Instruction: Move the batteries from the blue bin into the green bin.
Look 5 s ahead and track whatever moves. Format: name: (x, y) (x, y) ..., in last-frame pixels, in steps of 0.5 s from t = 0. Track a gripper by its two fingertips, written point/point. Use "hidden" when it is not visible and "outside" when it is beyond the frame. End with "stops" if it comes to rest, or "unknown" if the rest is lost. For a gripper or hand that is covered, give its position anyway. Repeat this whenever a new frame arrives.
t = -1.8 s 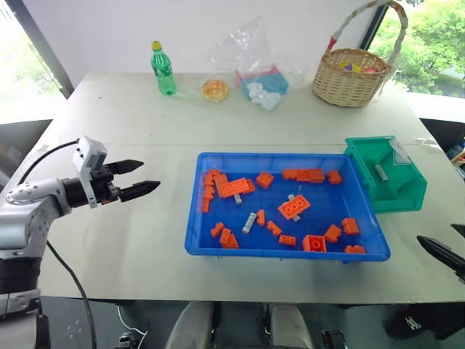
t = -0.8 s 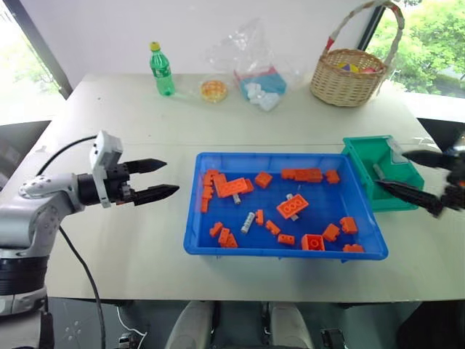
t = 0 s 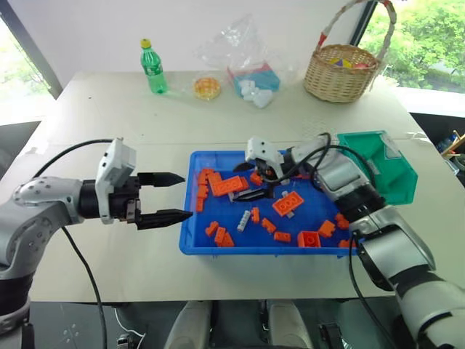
gray battery: (230, 193) (229, 191) (227, 188) (225, 187) (225, 186) (225, 186) (226, 186) (226, 184) (228, 176) (312, 151) (372, 166)
long orange brick: (227, 185) (226, 185) (224, 184) (226, 196) (231, 214) (229, 209) (228, 207) (230, 207) (233, 205) stops
square orange brick: (240, 185) (238, 184) (236, 182) (240, 194) (249, 216) (249, 221) stops
left gripper: (185, 180)/(193, 214) (184, 177)/(193, 211) (183, 173)/(192, 206) (182, 169)/(191, 202) (182, 165)/(191, 198) (182, 164)/(191, 196) (182, 163)/(191, 195) (182, 160)/(191, 192) (183, 158)/(191, 190) (190, 161)/(197, 193) (195, 161)/(201, 193)
right gripper: (232, 171)/(232, 199) (234, 173)/(232, 196) (234, 173)/(231, 192) (236, 184)/(233, 203) (234, 197)/(233, 225) (233, 183)/(226, 206) (228, 175)/(218, 195) (226, 178)/(219, 191) (234, 176)/(232, 182) (318, 155)/(314, 160) (385, 144)/(366, 156)

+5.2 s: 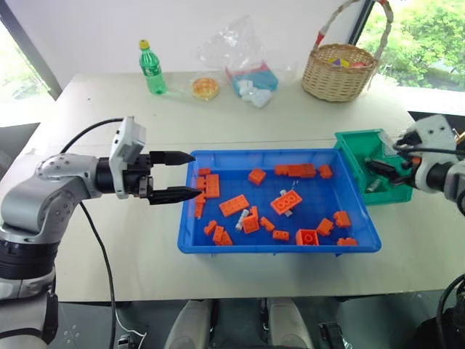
square orange brick: (251, 224) (251, 224) (251, 224) (250, 224) (250, 224) (247, 224) (232, 182) (230, 185) stops
left gripper: (195, 159)/(202, 191) (195, 157)/(203, 189) (193, 156)/(201, 188) (192, 155)/(201, 187) (192, 153)/(200, 186) (191, 153)/(199, 185) (193, 150)/(201, 182) (194, 151)/(203, 184) (193, 150)/(203, 184) stops
right gripper: (393, 146)/(365, 163) (297, 164)/(289, 196) (252, 191)/(258, 225) (247, 201)/(256, 234) (247, 211)/(259, 242) (245, 214)/(249, 228) (232, 174)/(233, 185) (234, 178)/(239, 201) (232, 203)/(246, 223) (234, 212)/(249, 233) (229, 213)/(245, 232)

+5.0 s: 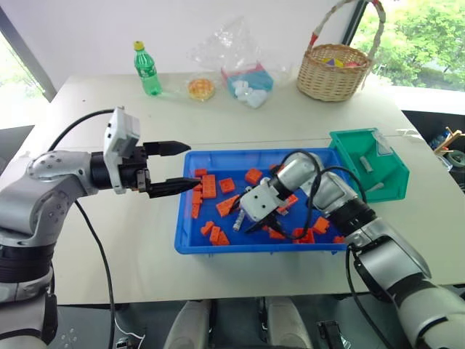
gray battery: (239, 220) (239, 216) (256, 167) (363, 158) (365, 176) hidden hidden hidden hidden hidden hidden
long orange brick: (282, 201) (282, 201) (285, 201) (285, 201) (282, 201) (287, 201) (282, 201) (282, 201) (287, 198) (300, 192) (312, 187)
left gripper: (191, 148)/(201, 181) (191, 150)/(201, 183) (193, 160)/(200, 195) (198, 161)/(203, 196) (198, 160)/(203, 196) (201, 159)/(206, 193) (201, 166)/(206, 201) (200, 165)/(205, 202) (200, 163)/(207, 201) (203, 163)/(209, 200) (206, 162)/(211, 199)
right gripper: (229, 213)/(245, 232) (237, 213)/(240, 219) (254, 163)/(253, 169) (368, 156)/(364, 162) (369, 136)/(339, 152) (302, 161)/(286, 192) (268, 185)/(285, 217) (270, 187)/(287, 216) (279, 186)/(292, 211) (299, 180)/(302, 201) (315, 170)/(310, 199)

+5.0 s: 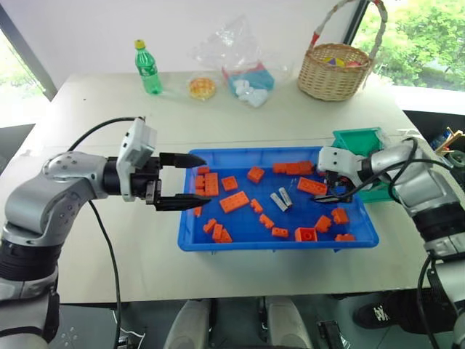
gray battery: (285, 197) (285, 197) (286, 196) (282, 198) (291, 194) (368, 157) (369, 168) (376, 170) stops
gray battery: (278, 202) (278, 202) (278, 201) (279, 202) (276, 203) (272, 202) (264, 202) (269, 202) (269, 202) (272, 195) (309, 190)
orange cube block: (306, 235) (304, 227) (302, 222) (303, 222) (303, 222) (304, 222) (302, 222) (307, 223) stops
right gripper: (315, 170)/(310, 199) (300, 174)/(285, 198) (283, 185)/(266, 205) (277, 194)/(263, 208) (291, 190)/(285, 196) (368, 153)/(361, 161) (371, 125)/(349, 142) (291, 183)/(272, 198) (279, 195)/(264, 210) (278, 195)/(275, 201) (319, 186)/(308, 196)

